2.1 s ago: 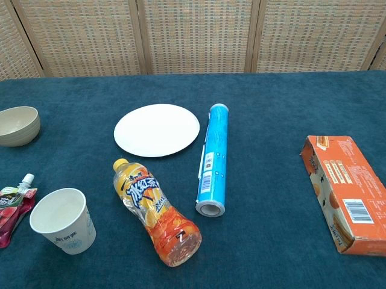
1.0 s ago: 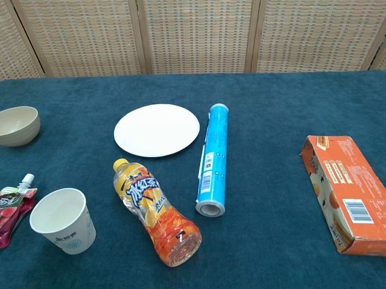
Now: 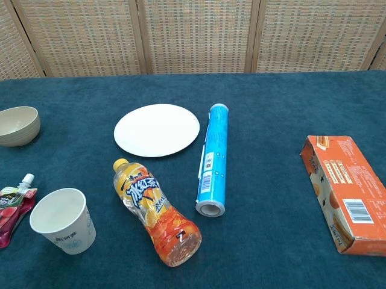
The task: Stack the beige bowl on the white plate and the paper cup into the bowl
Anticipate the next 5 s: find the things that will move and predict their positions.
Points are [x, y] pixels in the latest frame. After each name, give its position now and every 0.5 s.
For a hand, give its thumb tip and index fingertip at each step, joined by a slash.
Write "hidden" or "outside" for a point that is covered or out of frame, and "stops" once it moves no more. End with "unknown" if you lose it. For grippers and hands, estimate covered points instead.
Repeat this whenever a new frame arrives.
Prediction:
beige bowl: [15, 126] [15, 126] [15, 126] [15, 126] [15, 126] [11, 128] [10, 126] [40, 105] [87, 88] [126, 96] [139, 111]
five-fingered robot hand: outside outside outside outside outside outside outside outside [68, 96]/[71, 92] [108, 102]/[111, 98] [122, 116]/[125, 112]

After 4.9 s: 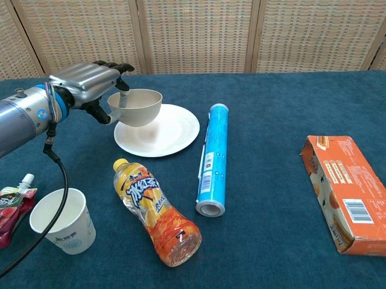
beige bowl: [136, 107] [147, 116] [153, 114] [154, 117] stops
white paper cup: [64, 220] [64, 220] [64, 220] [64, 220] [64, 220] [64, 220] [64, 220] [64, 220] [64, 220] [64, 220] [65, 212]
five-fingered robot hand: [119, 113]/[122, 109] [132, 122]/[134, 117] [139, 122]/[141, 117] [138, 125]/[144, 111] [129, 129]/[146, 90] [95, 127]/[114, 89] [41, 161]/[62, 132] [1, 206]/[21, 179] [6, 228]/[28, 206] [19, 238]/[36, 221] [40, 226]/[46, 219]

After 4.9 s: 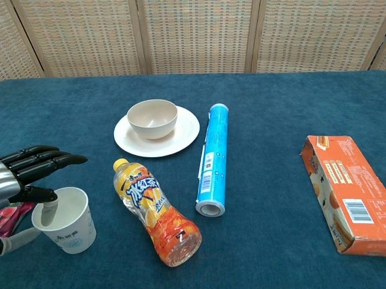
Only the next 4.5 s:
white paper cup: [65, 220] [64, 181] [81, 102] [114, 72] [134, 76] [146, 88] [150, 99] [151, 109] stops
five-fingered robot hand: [39, 231]/[46, 224] [43, 207]/[45, 200] [67, 122]/[65, 115] [103, 86]/[103, 79] [127, 87]/[128, 80] [138, 97]/[141, 91] [142, 108]/[145, 103] [146, 114]/[152, 106] [152, 94]/[162, 80] [116, 68]/[130, 25]

